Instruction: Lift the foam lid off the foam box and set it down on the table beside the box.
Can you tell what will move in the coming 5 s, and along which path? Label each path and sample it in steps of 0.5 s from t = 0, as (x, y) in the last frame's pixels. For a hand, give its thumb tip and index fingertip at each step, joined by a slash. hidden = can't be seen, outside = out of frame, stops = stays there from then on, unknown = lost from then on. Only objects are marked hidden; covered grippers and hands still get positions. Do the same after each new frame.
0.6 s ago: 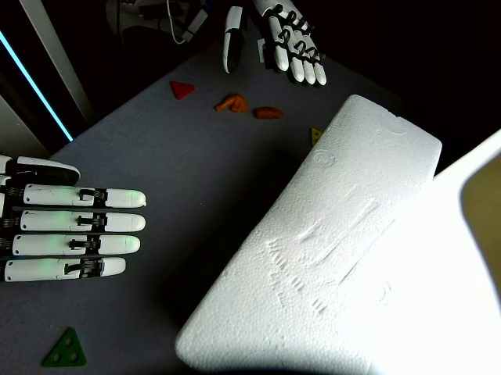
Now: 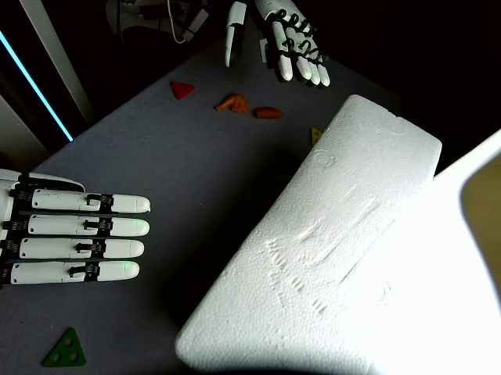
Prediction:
left robot hand: (85, 189)/(149, 205) (84, 219)/(134, 265) (84, 248)/(119, 324) (131, 284)/(186, 368) (161, 302)/(225, 373) (163, 329)/(222, 373) (168, 342)/(222, 373) (184, 331)/(228, 373) (200, 305)/(231, 373) (204, 308)/(233, 373) (205, 307)/(232, 373)
right robot hand: (228, 66)/(288, 80) (254, 70)/(329, 79) (281, 73)/(369, 77) (307, 82)/(371, 82) (319, 92)/(384, 95) (319, 103)/(395, 110) (321, 115)/(401, 118) (322, 127)/(405, 121) (319, 135)/(398, 121) (323, 134)/(396, 119) (327, 128)/(400, 110)

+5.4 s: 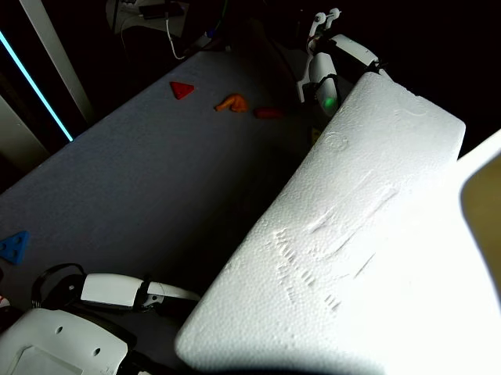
white foam lid: (341, 241) (347, 215) (306, 198) (266, 181) (230, 169) (216, 179) (201, 189) (193, 200) (199, 212) stops
left robot hand: (206, 302)/(231, 373) (196, 284)/(219, 373) (150, 258)/(191, 345) (105, 233)/(162, 315) (68, 214)/(137, 291) (65, 220)/(123, 291) (62, 226)/(110, 291) (59, 232)/(103, 297) (62, 231)/(103, 302) (63, 217)/(108, 284) (81, 190)/(140, 235)
right robot hand: (332, 117)/(402, 93) (340, 98)/(401, 66) (316, 77)/(378, 54) (292, 57)/(355, 42) (269, 43)/(333, 37) (250, 54)/(316, 56) (232, 65)/(299, 76) (224, 76)/(292, 91) (222, 78)/(296, 103) (229, 64)/(310, 83) (233, 55)/(315, 64)

